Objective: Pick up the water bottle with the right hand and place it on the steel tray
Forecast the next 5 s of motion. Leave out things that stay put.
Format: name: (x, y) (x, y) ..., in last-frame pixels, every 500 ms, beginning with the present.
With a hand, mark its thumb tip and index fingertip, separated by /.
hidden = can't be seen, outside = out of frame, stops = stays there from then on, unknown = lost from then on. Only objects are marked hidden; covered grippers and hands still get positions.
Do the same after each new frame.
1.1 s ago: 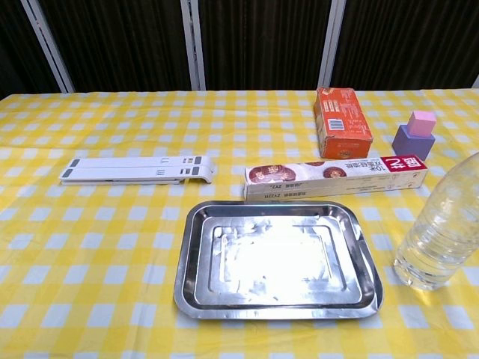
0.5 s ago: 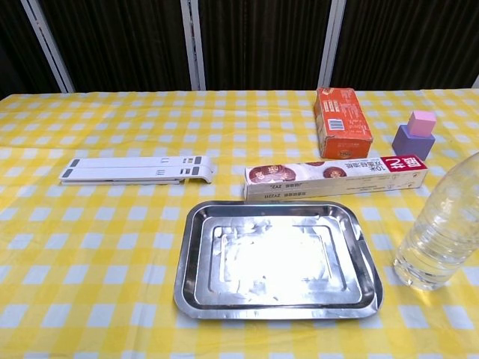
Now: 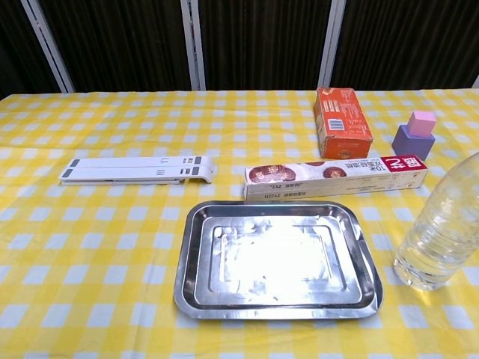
clear plastic water bottle: (455, 218) (455, 218) (455, 218) (455, 217) (454, 209) (439, 168) (437, 109) hidden hidden (449, 106) (455, 49)
right robot hand: outside outside (476, 274)/(451, 191) (459, 273)/(419, 197) (433, 233)/(419, 197) (413, 193)/(404, 162) (402, 141)/(395, 115) outside outside (425, 117)/(413, 99) (450, 40)/(436, 21)

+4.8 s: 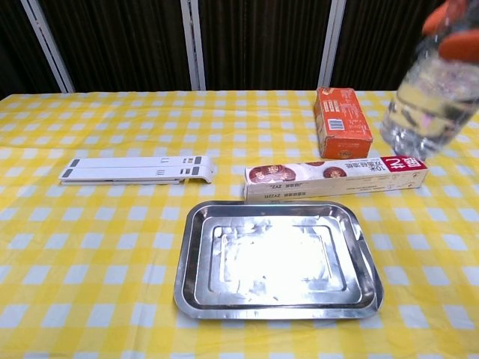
clear plastic water bottle: (448, 55) (466, 38) (452, 101) (394, 95) (315, 99) hidden (412, 141) (337, 158) (287, 179) (283, 204) (282, 212)
right robot hand: (439, 49)/(423, 30) (467, 27)/(457, 9) (428, 113)/(416, 92) (358, 124)/(352, 99) (263, 135)/(267, 109) outside (367, 188)/(358, 156) (294, 201)/(295, 170) (247, 215)/(255, 185) (251, 237)/(257, 199) (280, 248)/(279, 174)

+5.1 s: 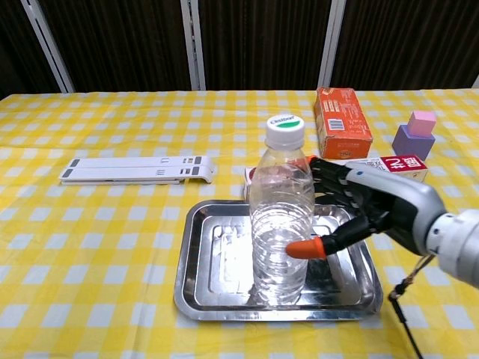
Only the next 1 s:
clear plastic water bottle: (281, 213) (301, 215) (301, 215)
right robot hand: (286, 250)/(283, 169) (478, 247)/(458, 171) outside

